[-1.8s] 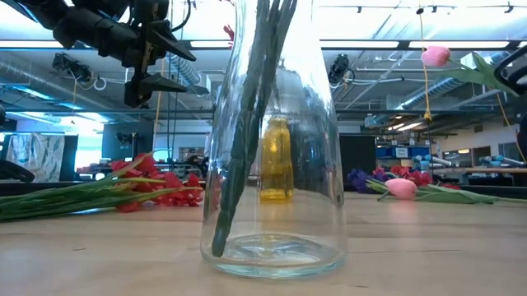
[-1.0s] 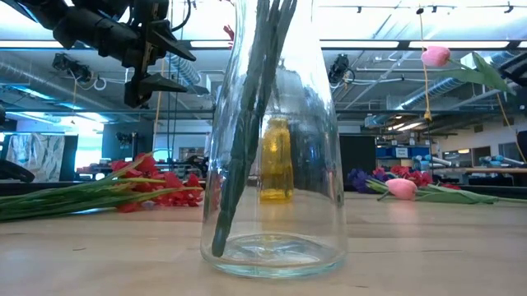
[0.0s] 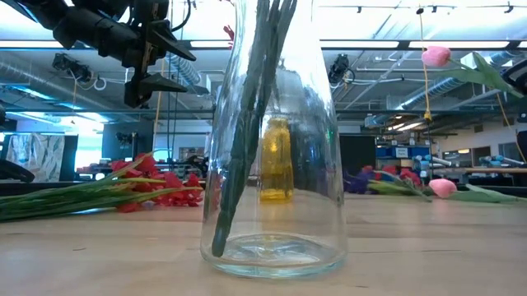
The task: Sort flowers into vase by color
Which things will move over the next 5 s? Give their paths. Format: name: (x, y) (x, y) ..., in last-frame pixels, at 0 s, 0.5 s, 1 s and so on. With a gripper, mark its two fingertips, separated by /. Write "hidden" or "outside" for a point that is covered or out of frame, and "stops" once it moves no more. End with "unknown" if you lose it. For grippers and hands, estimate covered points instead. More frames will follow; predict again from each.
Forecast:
pink tulip: (486, 194) (473, 192) (451, 165) (435, 109) (430, 47) (436, 4) hidden hidden hidden hidden hidden
robot's left gripper: (187, 90)/(195, 61) (187, 91)/(195, 62) (187, 91)/(195, 63) (187, 91)/(195, 63) (187, 91)/(195, 63) (187, 92)/(195, 65) (188, 104)/(199, 78) (191, 108)/(205, 84) (189, 111)/(202, 89) (184, 116)/(198, 96) (179, 123)/(195, 105)
robot's right gripper: outside outside outside (501, 116)/(501, 116) (450, 55)/(450, 55) (441, 2)/(441, 2) outside outside outside outside (519, 15)/(519, 15)

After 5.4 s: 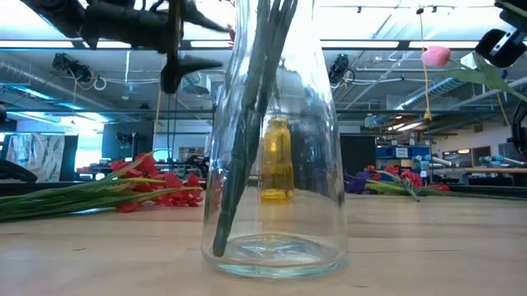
robot's left gripper: (223, 65)/(228, 34) (217, 10)/outside outside outside outside outside outside outside outside outside outside
robot's right gripper: (502, 5)/(502, 5) outside outside outside outside outside outside outside outside outside outside

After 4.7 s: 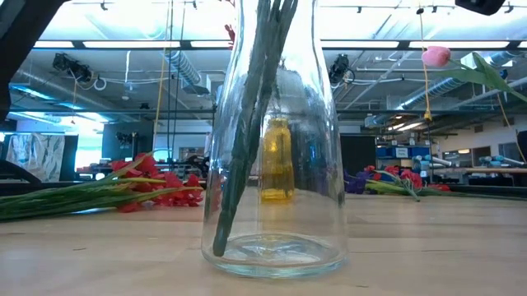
pink tulip: hidden hidden hidden (476, 2) (498, 2) (494, 2) hidden hidden hidden hidden (496, 3)

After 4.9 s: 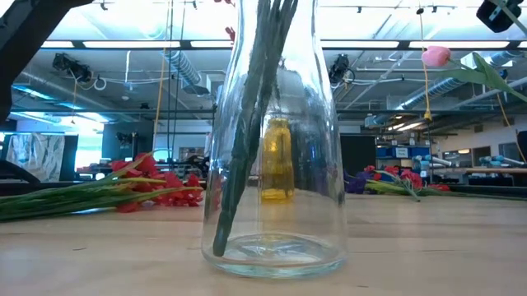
pink tulip: (497, 2) (491, 5) (490, 7) (491, 7) (495, 3) (496, 3) (499, 5) (499, 6) (502, 7) (512, 4) (514, 4)
pink tulip: (481, 76) (481, 76) (481, 76) (497, 58) (499, 44) stops
robot's right gripper: outside outside (484, 2)/(484, 2) (486, 4)/(486, 4) outside outside (496, 1)/(496, 1) (496, 3)/(496, 3) (495, 4)/(495, 4) outside outside

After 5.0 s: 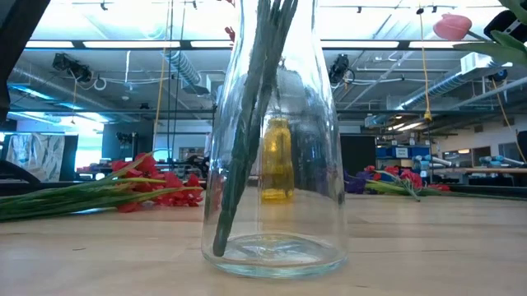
pink tulip: (501, 47) (501, 47) (501, 47) (504, 33) (507, 18) (508, 11) stops
robot's left gripper: outside outside outside outside outside outside outside outside outside outside (142, 9)/(149, 5)
robot's right gripper: outside outside outside outside outside outside outside outside/(517, 11) outside/(484, 8) outside/(461, 6) outside

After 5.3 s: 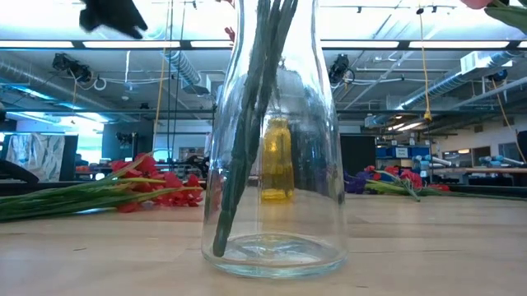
robot's left gripper: (142, 40)/(147, 32) (148, 86)/(151, 70) (160, 98)/(163, 80) (161, 100)/(164, 81) (161, 100)/(165, 82) (162, 101)/(166, 84) stops
robot's right gripper: outside outside outside outside/(390, 12) (364, 57)/(372, 68) (373, 96)/(384, 104) (383, 127)/(396, 132) (399, 158)/(414, 162) (394, 177)/(409, 182) (399, 179)/(411, 182) (402, 181)/(415, 184)

